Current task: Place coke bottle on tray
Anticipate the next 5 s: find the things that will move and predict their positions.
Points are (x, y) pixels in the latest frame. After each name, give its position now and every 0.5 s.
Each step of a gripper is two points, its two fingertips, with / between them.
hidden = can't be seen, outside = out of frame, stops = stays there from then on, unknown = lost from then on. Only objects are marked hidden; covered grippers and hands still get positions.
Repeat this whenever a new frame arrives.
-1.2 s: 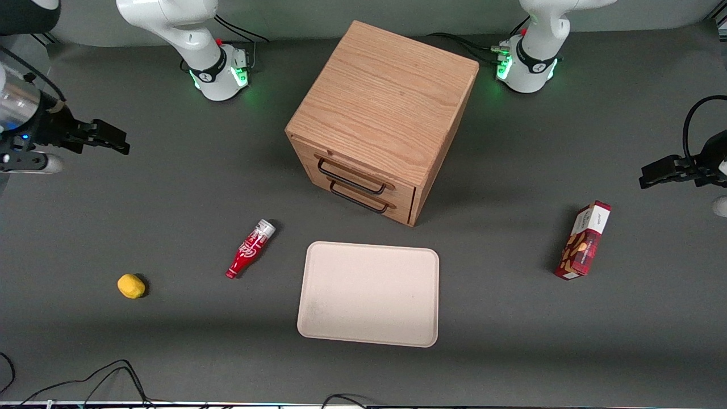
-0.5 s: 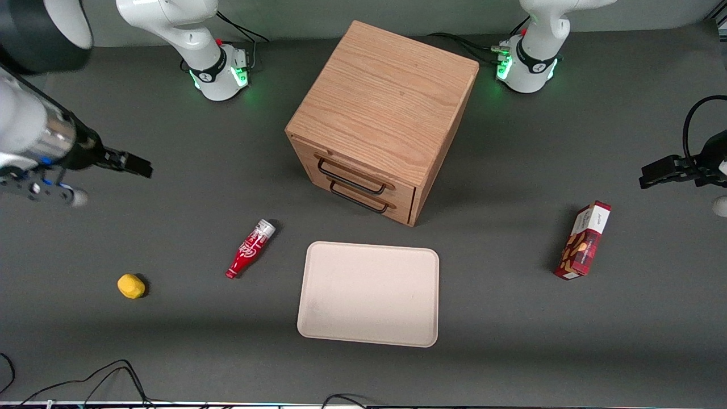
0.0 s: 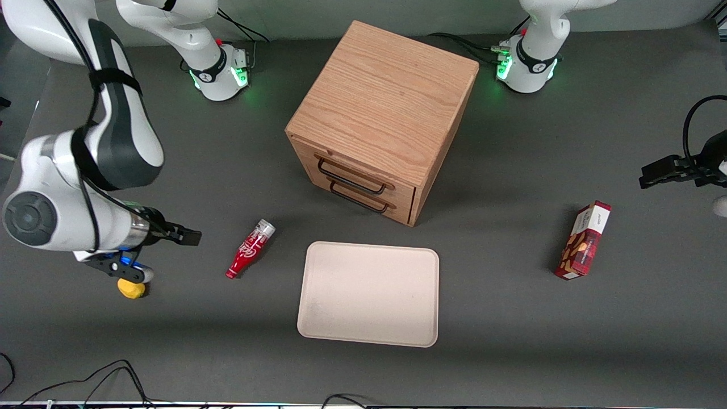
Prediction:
red coke bottle: (251, 248) (251, 248) (251, 248) (251, 248) (251, 248) (251, 248) (252, 248) (255, 251) (243, 252) (201, 240) (166, 221)
gripper: (164, 223)/(198, 235) (212, 242)/(237, 261) (228, 239)/(251, 259) (236, 239)/(257, 259) (243, 241)/(263, 261) (245, 241)/(264, 261) (246, 242)/(264, 260) (250, 246)/(261, 257) (241, 250)/(253, 262) (190, 232)/(205, 246) (158, 214)/(176, 228)

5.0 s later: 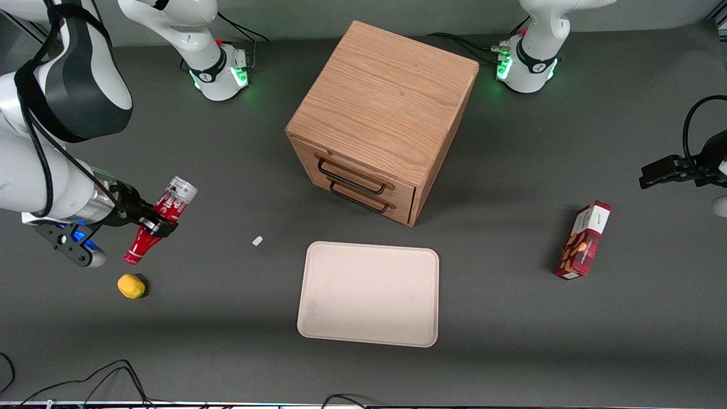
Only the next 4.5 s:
red coke bottle: (161, 218) (226, 254) (286, 280) (309, 289) stops
gripper: (157, 213)/(175, 227) (220, 252)/(240, 260) (279, 279)/(299, 284) (302, 287)/(320, 291) (308, 286)/(326, 289) (305, 286)/(325, 289) (298, 287)/(328, 290) (292, 286)/(323, 289) (234, 254)/(269, 259) (168, 210)/(206, 213)

